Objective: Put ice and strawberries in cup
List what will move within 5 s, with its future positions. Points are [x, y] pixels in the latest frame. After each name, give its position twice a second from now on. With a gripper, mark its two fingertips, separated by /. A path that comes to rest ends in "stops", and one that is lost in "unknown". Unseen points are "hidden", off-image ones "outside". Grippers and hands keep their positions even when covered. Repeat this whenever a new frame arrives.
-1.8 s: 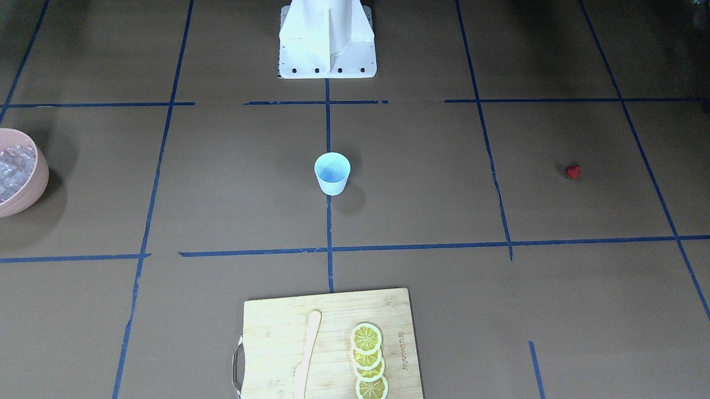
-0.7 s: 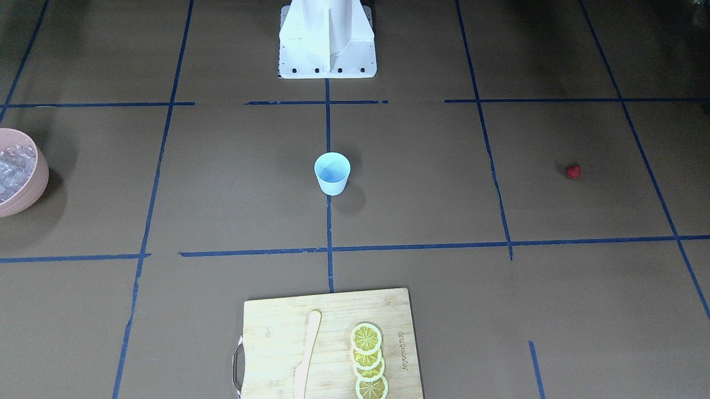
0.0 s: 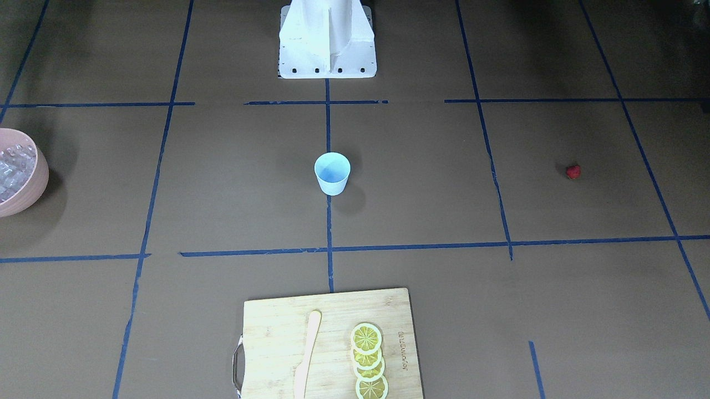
robot's right gripper: outside outside outside outside outside outside outside outside outside [86, 180]/[71, 182] [214, 165]/[201, 166]

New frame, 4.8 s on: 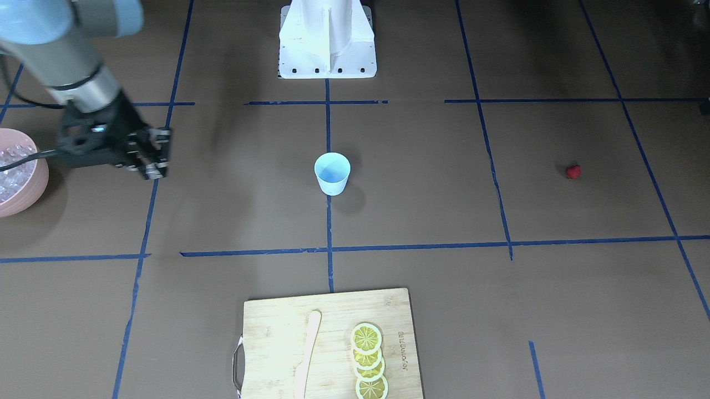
clear ice cube: [153, 171] [235, 158] [315, 147] [326, 154] [333, 160] hidden hidden hidden hidden hidden hidden
robot's right gripper: [166, 174]/[152, 176] [268, 154]/[255, 155] [322, 151]/[310, 151] [338, 160]/[326, 159] [344, 163]/[324, 163] [355, 158]/[313, 158] [320, 156]/[276, 159] [232, 149]/[186, 157] [139, 148]/[88, 159] [58, 142]/[3, 157] [22, 136]/outside

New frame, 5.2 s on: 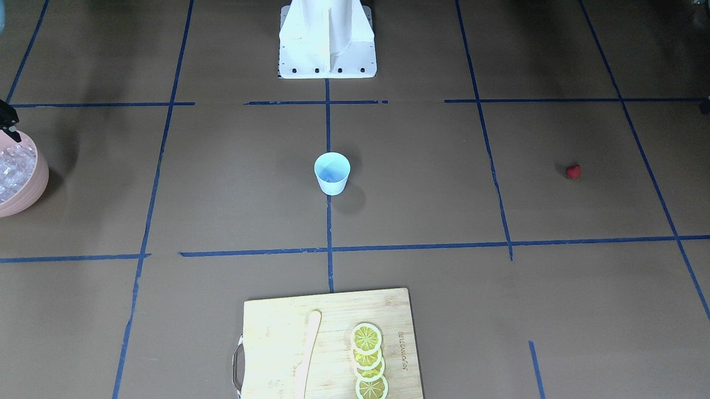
clear ice cube: hidden hidden hidden hidden hidden hidden hidden hidden hidden [59, 178] [193, 169]
robot's right gripper: [19, 141]/outside [15, 154]/outside [11, 159]/outside [12, 161]/outside [18, 162]/outside [17, 162]/outside [11, 166]/outside [9, 166]/outside [1, 163]/outside [72, 179]/[59, 182] [218, 169]/[206, 171]

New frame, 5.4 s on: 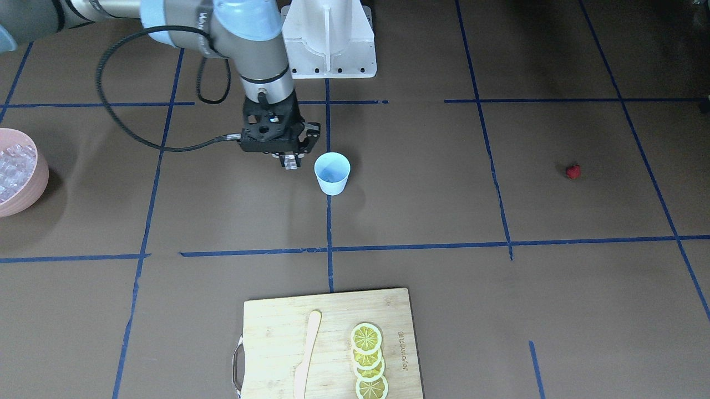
clear ice cube: [291, 162] [308, 168] [325, 175] [334, 178] stops
robot's right gripper: [297, 163]/[285, 164] [339, 161]/[328, 161] [346, 160]/[318, 160] [345, 165]/[302, 164] [268, 163]/[222, 168] [134, 152]/[83, 164] [28, 139]/outside outside outside [2, 151]/outside [1, 154]/outside

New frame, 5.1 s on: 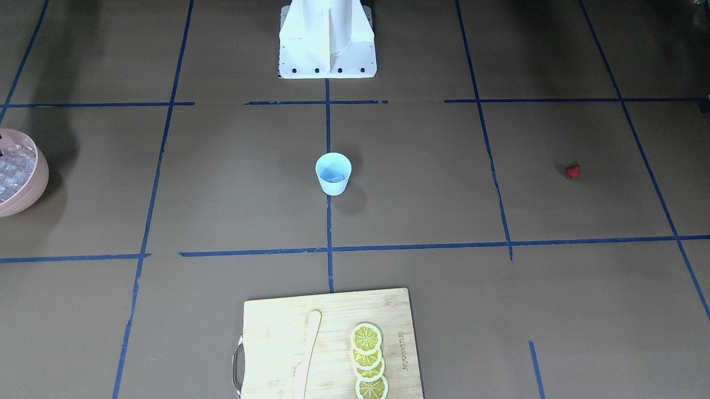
clear ice cube: hidden hidden hidden hidden hidden [126, 186] [241, 169] [330, 157] [334, 162] [333, 168] [332, 173]
robot's right gripper: [1, 155]/outside [4, 156]/outside outside outside [29, 187]/[16, 189] [147, 195]/[135, 197] [276, 164]/[265, 165] [340, 156]/[329, 156] [343, 157]/[326, 156] [355, 153]/[314, 152] [349, 162]/[306, 163]

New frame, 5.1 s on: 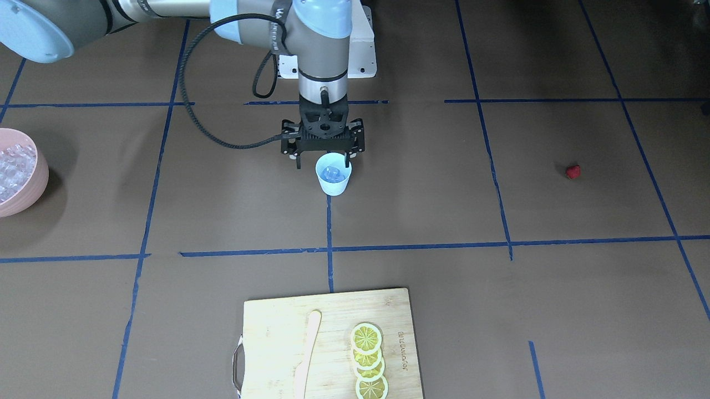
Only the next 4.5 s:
robot's left gripper: outside/[706, 111] outside outside outside/[697, 131] outside/[671, 141] [685, 153]/[643, 151] [642, 169]/[605, 168] [603, 173]/[569, 172] [593, 171]/[560, 170] [585, 173]/[562, 172]
robot's right gripper: [343, 165]/[299, 167] [248, 177]/[197, 185] [90, 179]/[31, 191] outside outside outside stops

